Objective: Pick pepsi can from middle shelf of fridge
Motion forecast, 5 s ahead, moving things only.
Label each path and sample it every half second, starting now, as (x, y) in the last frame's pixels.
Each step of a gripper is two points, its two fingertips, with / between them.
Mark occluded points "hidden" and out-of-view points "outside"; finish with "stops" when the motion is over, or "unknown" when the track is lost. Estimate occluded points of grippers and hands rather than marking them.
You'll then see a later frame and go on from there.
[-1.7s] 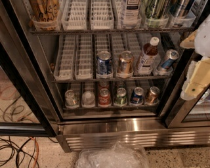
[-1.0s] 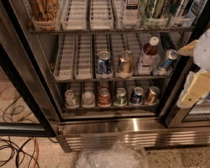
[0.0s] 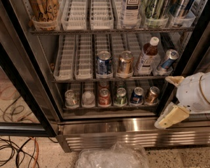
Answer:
robot gripper: (156, 126)/(165, 78) (154, 127)/(163, 79) (148, 128)/(160, 82) (140, 130)/(157, 87) (132, 132)/(153, 91) (121, 125)/(147, 90) (108, 114)/(141, 87) (107, 115)/(141, 87) (105, 115)/(141, 88) (99, 112)/(135, 83) (99, 113)/(135, 84)

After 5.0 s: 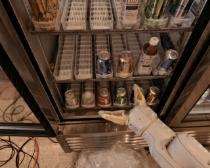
robot gripper: (99, 113)/(135, 84) (97, 108)/(134, 81) (96, 103)/(133, 77) (96, 99)/(131, 74) (99, 93)/(125, 75) (103, 89)/(121, 77) (104, 88)/(120, 77) (102, 88)/(121, 76) (98, 88)/(122, 72) (97, 84)/(118, 69) (95, 80)/(115, 66)

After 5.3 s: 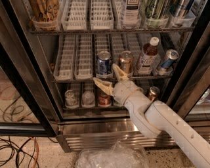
blue Pepsi can: (104, 64) (104, 64) (104, 64) (103, 64) (103, 64) (103, 64) (103, 64) (103, 61) (103, 59) (104, 58) (105, 60)
robot gripper: (94, 78)/(114, 64) (92, 70)/(113, 58) (92, 66)/(112, 55) (93, 63)/(111, 54) (93, 62)/(110, 53) (93, 62)/(110, 53) (93, 62)/(110, 53) (93, 58)/(110, 50) (93, 56)/(111, 47) (94, 54)/(112, 46) (94, 56)/(112, 47)

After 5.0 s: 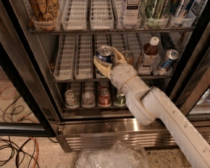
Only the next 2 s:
blue Pepsi can: (105, 60) (106, 67) (108, 76) (112, 84) (117, 93)
robot gripper: (94, 56)/(112, 47) (95, 64)/(113, 54) (97, 72)/(115, 61) (101, 81)/(119, 70) (105, 92)/(125, 79)

